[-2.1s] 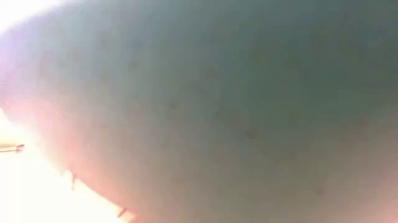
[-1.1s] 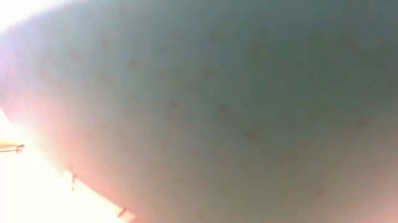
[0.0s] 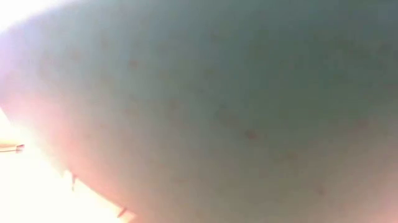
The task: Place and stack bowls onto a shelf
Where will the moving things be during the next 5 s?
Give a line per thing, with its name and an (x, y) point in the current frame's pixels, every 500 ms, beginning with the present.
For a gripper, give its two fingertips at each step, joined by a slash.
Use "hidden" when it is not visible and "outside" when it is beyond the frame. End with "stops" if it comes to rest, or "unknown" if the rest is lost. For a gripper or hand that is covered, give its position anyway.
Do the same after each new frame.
robot's right gripper: (332, 60)/(332, 60) (329, 8)/(329, 8) (326, 26)/(326, 26) (303, 3)/(303, 3) (302, 34)/(300, 37) (331, 48)/(328, 51) (359, 52)/(353, 59) (361, 63)/(355, 69) (360, 66)/(359, 72) (369, 95)/(370, 100) (370, 97)/(369, 102)

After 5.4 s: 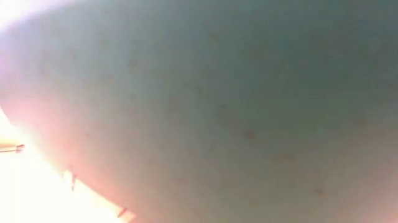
robot's right gripper: (367, 113)/(366, 116) (361, 120)/(360, 121) (370, 103)/(370, 103) (335, 40)/(335, 40) (287, 15)/(287, 15) (240, 37)/(240, 37) (231, 72)/(231, 72) (232, 93)/(232, 93) (244, 113)/(244, 113) stops

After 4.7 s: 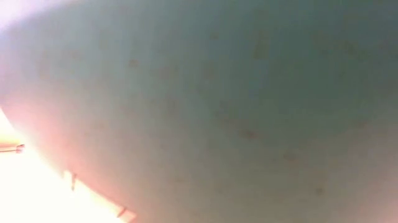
robot's left gripper: outside outside (32, 7)/(28, 5) (67, 3)/(65, 1) outside outside outside outside outside outside (172, 30)/(167, 23)
robot's right gripper: (245, 113)/(244, 113) (244, 102)/(242, 103) (245, 57)/(243, 59) (265, 13)/(262, 17) outside outside outside outside outside outside outside

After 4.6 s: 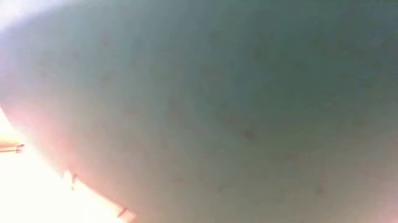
robot's left gripper: outside (180, 39)/(175, 34) (191, 77)/(187, 74) (196, 102)/(194, 102) (209, 116)/(211, 116) (213, 91)/(214, 91) (212, 56)/(212, 56) (196, 78)/(196, 78) (192, 86)/(192, 86) (192, 103)/(192, 103) (190, 106)/(191, 106)

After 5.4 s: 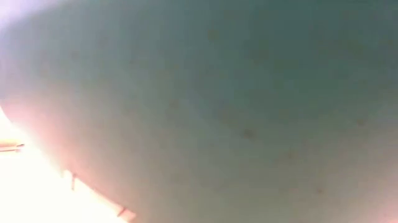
green bowl: (249, 87) (249, 87) (249, 87) (249, 87) (249, 87) (249, 87) (249, 87) (249, 87) (252, 87) (272, 83) (282, 65)
robot's left gripper: (189, 106)/(193, 105) (190, 92)/(195, 91) (178, 50)/(181, 45) (141, 2)/outside outside outside outside outside stops
robot's right gripper: outside outside outside outside outside outside outside/(250, 12) (259, 14)/(247, 35) (247, 45)/(236, 66) (228, 80)/(218, 95) (206, 78)/(206, 78)

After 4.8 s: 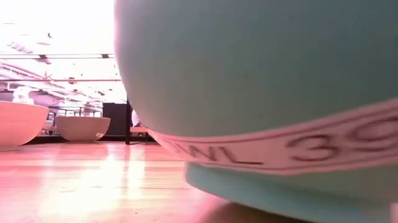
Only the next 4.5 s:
green bowl: (292, 77) (266, 46) (239, 14) (232, 36) (234, 69) (235, 85) (240, 94) (241, 97) stops
robot's right gripper: (212, 89)/(212, 90) (218, 49)/(218, 49) (230, 24)/(230, 24) (232, 42)/(232, 42) (238, 76)/(238, 76) (241, 95)/(241, 95) (243, 98)/(243, 98) (239, 97)/(240, 98) (231, 94)/(231, 95) (231, 90)/(231, 89)

